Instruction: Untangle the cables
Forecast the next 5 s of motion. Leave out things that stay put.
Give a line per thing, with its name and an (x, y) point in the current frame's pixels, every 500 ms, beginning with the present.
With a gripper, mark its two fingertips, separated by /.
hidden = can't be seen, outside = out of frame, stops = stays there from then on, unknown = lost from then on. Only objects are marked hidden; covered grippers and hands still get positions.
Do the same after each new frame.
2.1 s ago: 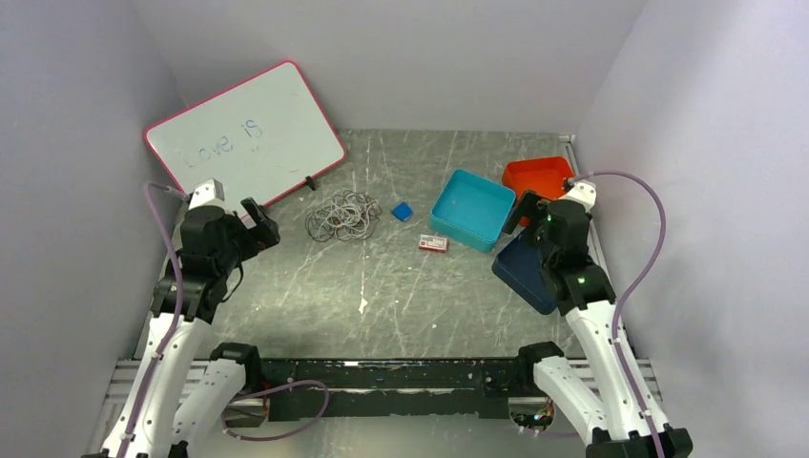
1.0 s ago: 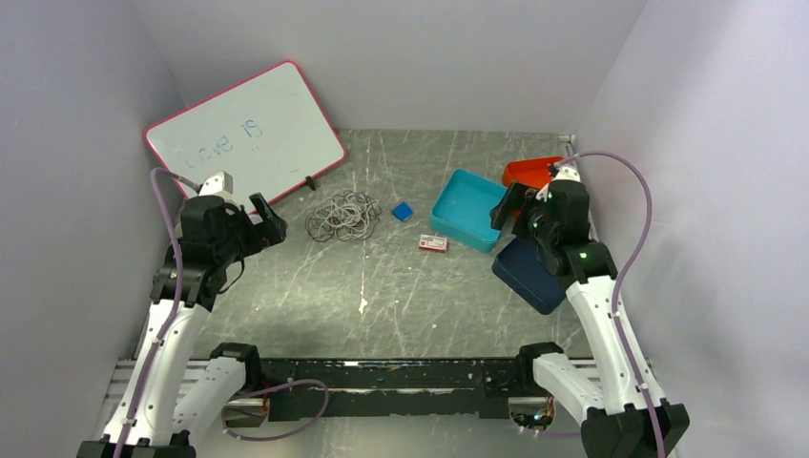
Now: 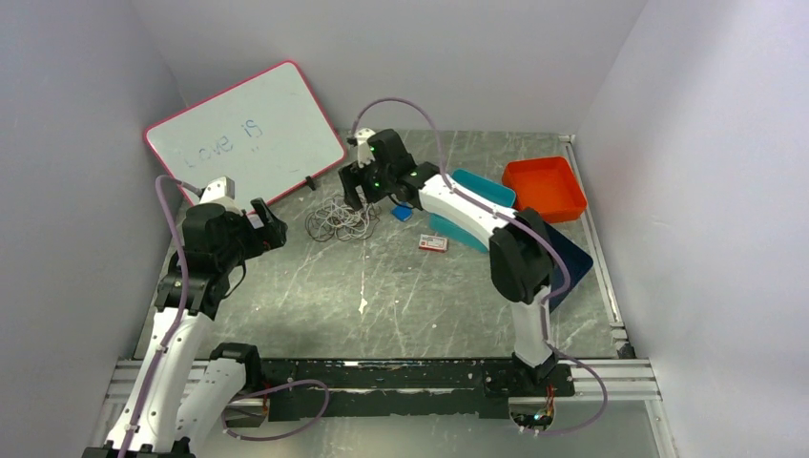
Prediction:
white cable: (346, 214) (346, 214) (346, 214) (346, 216) (345, 217) (349, 210) (353, 209) (356, 211) (359, 211) stops
white cable: (343, 220) (343, 220) (343, 220) (342, 223) (341, 224) (345, 222) (347, 223) (350, 226) (354, 228) stops
robot's left gripper: (249, 235)/(284, 225) (250, 234)/(284, 224) (250, 234)/(284, 224) (250, 234)/(284, 224) (251, 234)/(284, 224) (250, 230)/(284, 219) (271, 214)/(303, 213) (296, 198)/(324, 211) (312, 189)/(338, 208) (336, 185)/(364, 209) (352, 181)/(377, 204)
robot's right gripper: (345, 202)/(368, 188) (333, 203)/(347, 192) (330, 204)/(341, 195) (328, 209)/(337, 201) (335, 206)/(335, 206) (338, 183)/(339, 183) (348, 181)/(348, 180) stops

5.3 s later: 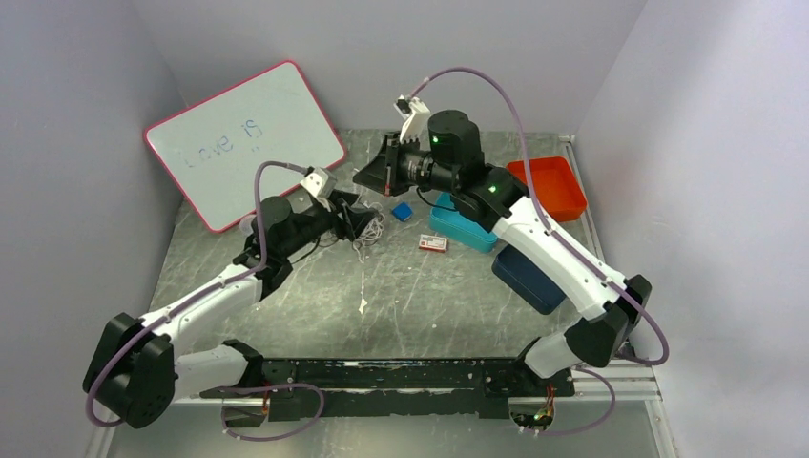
white cable: (364, 210) (363, 200) (361, 174) (380, 154) (407, 165) (452, 173) (477, 190) (477, 196) (466, 208) (458, 209) (458, 209)
robot's left gripper: (361, 197)/(378, 211) (369, 217)/(381, 227) (371, 235)/(382, 243) (371, 251)/(381, 258) (350, 240)/(367, 248) (327, 250)/(355, 256) (315, 249)/(344, 254) stops
robot's right gripper: (355, 178)/(355, 178) (353, 170)/(353, 170) (360, 139)/(360, 139) (384, 101)/(384, 101) (413, 121)/(413, 121) (461, 136)/(461, 136) (480, 158)/(480, 158) (482, 165)/(482, 165) (477, 184)/(482, 184) (471, 182)/(483, 183) (446, 194)/(460, 194)

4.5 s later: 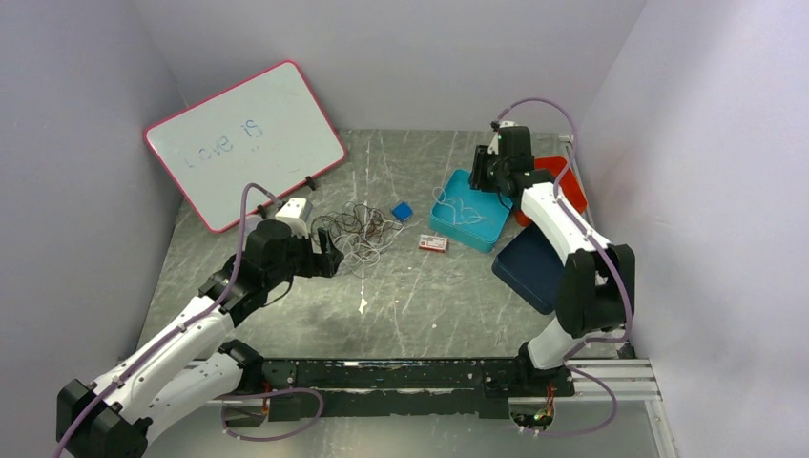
robot's right gripper: (470, 180)/(483, 181) (445, 196)/(460, 195) (441, 208)/(455, 206) (456, 212)/(457, 212) (473, 208)/(474, 208) (461, 193)/(476, 192) (450, 184)/(466, 182) (415, 224)/(427, 225) (393, 237)/(405, 240) (393, 234)/(403, 238) (392, 229)/(396, 231)

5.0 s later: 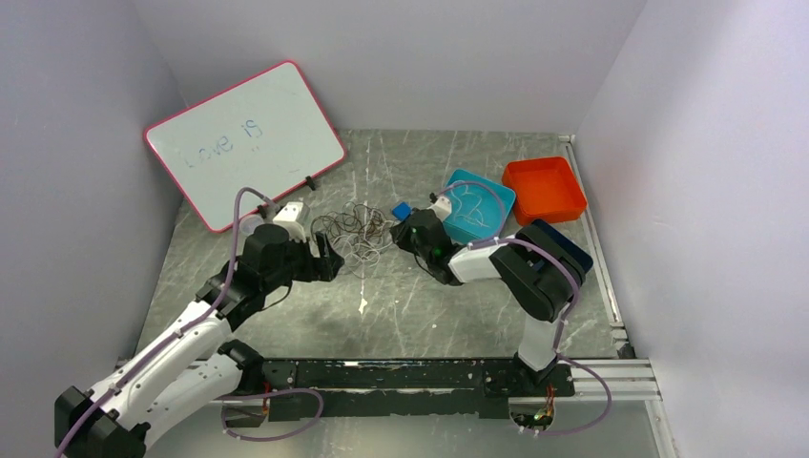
white cable: (375, 233) (380, 226) (378, 219) (365, 218) (358, 213) (355, 209) (361, 199) (372, 186) (409, 172) (449, 171) (474, 182)
white cable: (364, 245) (368, 249) (372, 255) (367, 258) (363, 256) (357, 261) (351, 283) (348, 291) stops
black cable: (343, 226) (346, 228) (357, 232) (353, 233) (351, 233) (353, 240) (364, 261) stops
brown cable: (369, 226) (371, 226) (372, 231) (362, 234) (360, 236) (359, 245) (371, 270) (375, 277) stops
robot's left gripper: (314, 257)/(343, 259) (310, 254)/(340, 258) (306, 234)/(337, 243) (313, 212)/(344, 226) (334, 192)/(364, 210) (353, 185)/(376, 200) (375, 216)/(388, 226) (373, 245)/(384, 252) (363, 258)/(375, 264) (342, 243)/(361, 249) (331, 257)/(352, 261)
robot's right gripper: (392, 229)/(396, 231) (390, 207)/(390, 207) (371, 186)/(371, 186) (357, 181)/(357, 181) (345, 171)/(345, 171) (341, 176)/(341, 175) (350, 159)/(350, 159) (362, 142)/(362, 142) (414, 115)/(414, 115) (462, 115)/(462, 115) (494, 114)/(494, 114)

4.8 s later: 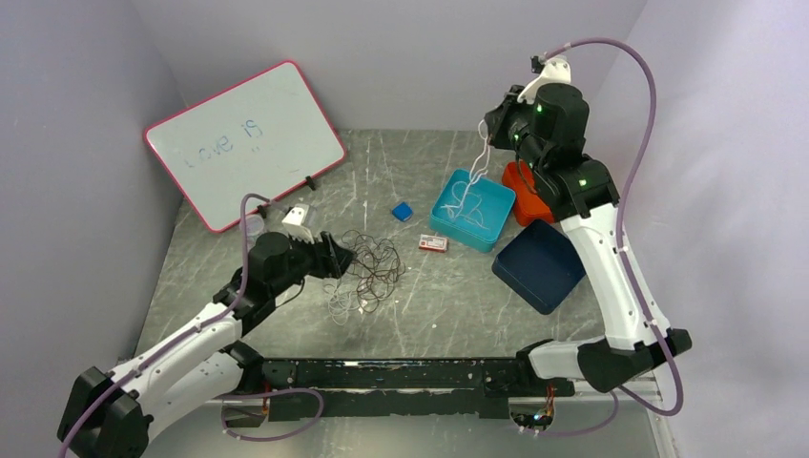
white cable: (470, 177) (478, 188) (482, 200) (478, 209) stops
robot's left gripper: (335, 248)/(356, 253) (329, 257)/(350, 261) (325, 259)/(347, 262) (323, 259)/(345, 263) (323, 261)/(345, 264) (323, 263)/(345, 266) (322, 264)/(345, 267) (320, 267)/(343, 269) (310, 275)/(334, 271) (314, 295)/(331, 287) (322, 291)/(326, 289)
robot's right gripper: (488, 115)/(488, 115) (502, 119)/(503, 119) (492, 152)/(492, 152) (478, 173)/(479, 173) (473, 197)/(473, 197) (463, 213)/(466, 213) (468, 195)/(483, 196) (452, 183)/(470, 182) (397, 244)/(412, 240) (399, 242)/(414, 239) (404, 245)/(419, 241)

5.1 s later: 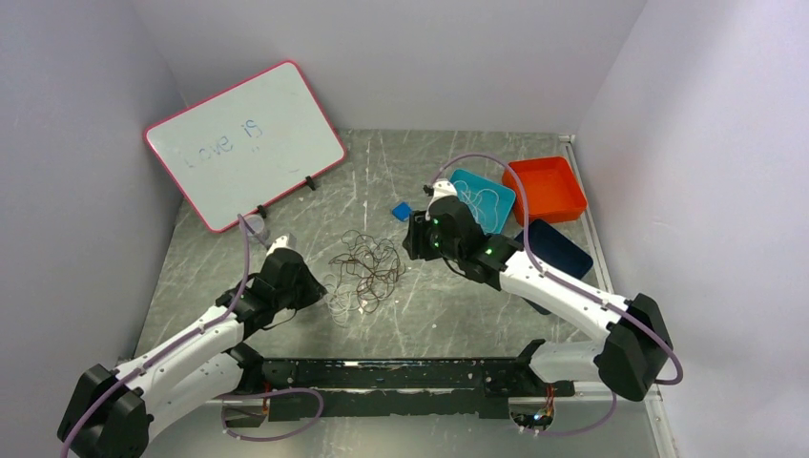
white cable: (349, 291) (349, 280) (352, 261) (353, 244) (356, 243) (359, 240) (358, 237) (356, 230) (348, 218) stops
robot's left gripper: (323, 291)/(325, 290) (325, 274)/(326, 274) (333, 246)/(333, 246) (336, 222)/(337, 223) (340, 222)/(340, 222) (342, 226)/(343, 226) (344, 227)/(345, 227) (341, 211)/(341, 211) (321, 183)/(322, 183) (317, 169)/(318, 170) (317, 169)/(318, 170)
robot's right gripper: (404, 242)/(419, 239) (411, 235)/(429, 232) (410, 223)/(432, 212) (377, 244)/(393, 215) (348, 254)/(360, 218) (331, 243)/(349, 200) (327, 230)/(338, 209) (335, 227)/(343, 215) (351, 243)/(356, 236) (371, 264)/(375, 259) (383, 266)/(395, 250)

